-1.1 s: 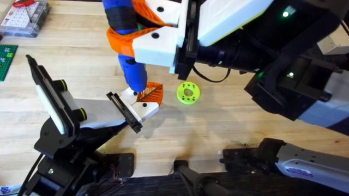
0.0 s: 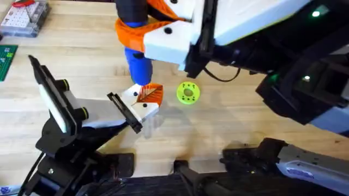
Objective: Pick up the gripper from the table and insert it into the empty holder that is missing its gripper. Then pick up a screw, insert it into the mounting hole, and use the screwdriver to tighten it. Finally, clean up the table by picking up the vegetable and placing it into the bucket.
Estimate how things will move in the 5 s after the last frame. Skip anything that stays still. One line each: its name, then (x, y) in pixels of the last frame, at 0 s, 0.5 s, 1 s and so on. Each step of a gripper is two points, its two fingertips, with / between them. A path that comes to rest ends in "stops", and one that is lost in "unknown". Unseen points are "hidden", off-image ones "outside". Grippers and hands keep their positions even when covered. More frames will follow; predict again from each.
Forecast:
blue electric screwdriver: (135, 32) (127, 37) (121, 42) (121, 43) (119, 43) (118, 43) (117, 43) (117, 44) (117, 44) (117, 44) (117, 40)
right gripper: (117, 26)/(125, 1) (109, 33)/(118, 8) (103, 39)/(112, 14) (104, 41)/(112, 15) (103, 41)/(111, 16) (101, 43)/(109, 17) (100, 44)/(108, 18) (100, 44)/(108, 18) (100, 44)/(108, 19) (100, 44)/(108, 19) (99, 39)/(108, 15)

